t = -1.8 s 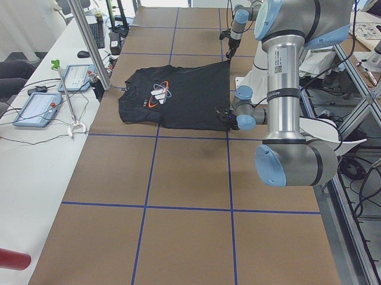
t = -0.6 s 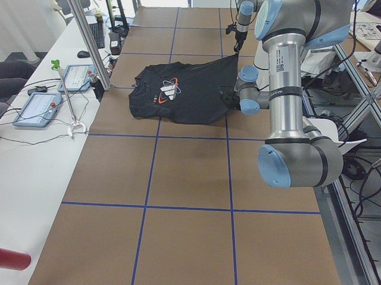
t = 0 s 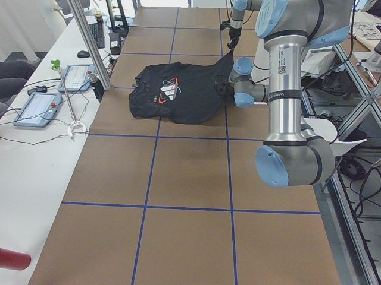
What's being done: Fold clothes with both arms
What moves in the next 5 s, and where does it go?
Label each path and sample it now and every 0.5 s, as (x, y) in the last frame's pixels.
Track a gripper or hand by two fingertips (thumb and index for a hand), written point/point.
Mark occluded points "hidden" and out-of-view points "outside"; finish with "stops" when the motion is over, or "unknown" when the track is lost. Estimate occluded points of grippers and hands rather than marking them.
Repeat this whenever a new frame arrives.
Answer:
black printed t-shirt: (180, 92) (173, 93) (169, 93) (167, 92) (165, 91) stops
robot's left gripper: (227, 96)/(227, 96) (205, 94)/(205, 94) (187, 102)/(187, 101) (175, 104)/(175, 103) (165, 104)/(165, 104) (160, 102)/(160, 102) (161, 99)/(161, 99) (156, 102)/(156, 102) (151, 106)/(151, 106) (146, 108)/(146, 108) (141, 109)/(140, 108)
robot's right gripper: (232, 53)/(232, 53) (215, 52)/(215, 52) (197, 48)/(198, 48) (187, 46)/(187, 46) (178, 46)/(178, 46) (172, 48)/(173, 48) (174, 45)/(174, 45) (172, 45)/(173, 45) (169, 51)/(169, 50) (167, 53)/(167, 53) (165, 56)/(165, 55)

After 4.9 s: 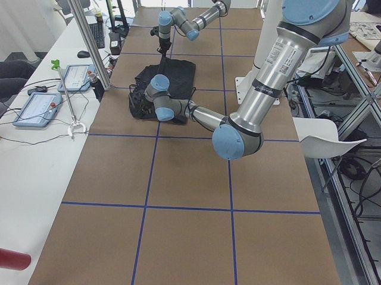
robot's left gripper: (142, 109)/(141, 108) (137, 112)/(136, 110) (137, 113)/(134, 105) (138, 107)/(135, 99) stops
robot's right gripper: (165, 55)/(165, 55) (163, 56)/(163, 56) (158, 58)/(163, 54) (170, 55)/(179, 50) (181, 56)/(189, 54) (187, 61)/(196, 59) (190, 63)/(197, 62) (190, 64)/(197, 63) (192, 65)/(195, 64) (192, 63)/(192, 63) (191, 62)/(191, 62)

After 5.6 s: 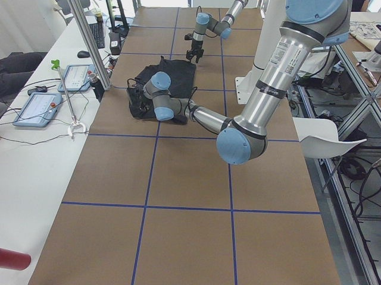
black printed t-shirt: (163, 91) (163, 91) (163, 91) (163, 91) (165, 90) (170, 87) (181, 85) (191, 84) (194, 84) stops
robot's left gripper: (139, 108)/(136, 99) (139, 108)/(136, 99) (139, 108)/(136, 99) (139, 108)/(136, 100) (140, 109)/(137, 100) (140, 106)/(138, 98) (148, 99)/(145, 90) (159, 97)/(156, 88) (168, 104)/(165, 94) (178, 112)/(175, 104) (180, 117)/(177, 110)
robot's right gripper: (190, 64)/(197, 63) (191, 66)/(197, 64) (193, 66)/(195, 65) (193, 64)/(193, 64) (192, 60)/(192, 60) (200, 55)/(200, 55) (222, 58)/(222, 58) (238, 61)/(239, 60) (226, 58)/(233, 55) (211, 56)/(220, 53) (207, 56)/(217, 54)

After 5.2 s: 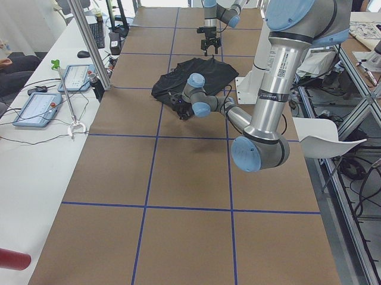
black printed t-shirt: (194, 84) (194, 84) (194, 84) (193, 84) (192, 83) (189, 83) (178, 84) (172, 86) (168, 88) (165, 90) (164, 91)
hand on the left: (10, 59)/(12, 62) (24, 62)/(27, 65) (35, 60)/(39, 62) (38, 48)/(42, 49) (40, 35)/(45, 35) (39, 27)/(45, 26) (28, 33)/(34, 32) outside outside outside outside
hand on the right: outside outside (45, 24)/(44, 20) (46, 25)/(47, 22) (48, 27)/(50, 25) (46, 30)/(50, 29) (36, 36)/(40, 37) (31, 40)/(34, 42) (29, 44)/(33, 44) (28, 47)/(32, 46) (28, 49)/(32, 48)
robot's left gripper: (181, 118)/(178, 111) (184, 120)/(180, 112) (185, 121)/(182, 114) (185, 120)/(183, 116) (184, 115)/(183, 115) (166, 107)/(166, 107) (136, 97)/(136, 97) (123, 94)/(123, 93) (118, 96)/(118, 96) (126, 90)/(125, 79) (144, 95)/(142, 80)
robot's right gripper: (207, 56)/(216, 54) (206, 56)/(216, 54) (206, 56)/(216, 54) (206, 57)/(216, 55) (206, 57)/(215, 54) (203, 55)/(213, 53) (199, 52)/(209, 51) (197, 51)/(207, 50) (193, 53)/(202, 52) (193, 58)/(203, 56) (205, 64)/(207, 58)

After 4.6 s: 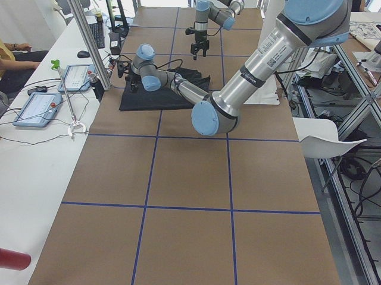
black printed t-shirt: (164, 91) (164, 91) (164, 91) (164, 91) (164, 91) (164, 91) (164, 91) (166, 90) (170, 88) (175, 86) (177, 85)
robot's left gripper: (131, 92)/(130, 78) (145, 96)/(144, 81) (147, 101)/(145, 87) (148, 102)/(146, 88) (149, 102)/(146, 88) (149, 103)/(147, 89) (149, 103)/(147, 89) (150, 101)/(146, 87) stops
robot's right gripper: (196, 60)/(204, 57) (207, 65)/(208, 58) (211, 71)/(207, 64) (210, 82)/(206, 76) (208, 81)/(205, 76) (209, 80)/(206, 76) (208, 78)/(207, 78) (206, 70)/(206, 70) (212, 61)/(212, 61) (213, 60)/(212, 57) (210, 61)/(208, 54)

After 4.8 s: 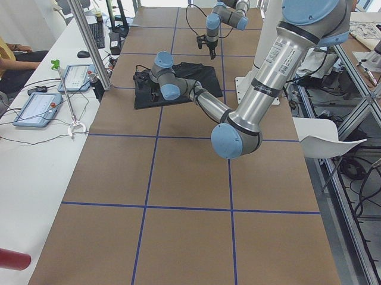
robot's right gripper: (213, 59)/(211, 54) (204, 67)/(202, 57) (197, 75)/(195, 65) (195, 73)/(193, 64) (194, 66)/(191, 57) (193, 62)/(190, 53) (190, 72)/(188, 63) (191, 76)/(188, 66) (190, 74)/(188, 64) (190, 69)/(187, 60) (188, 64)/(186, 55)

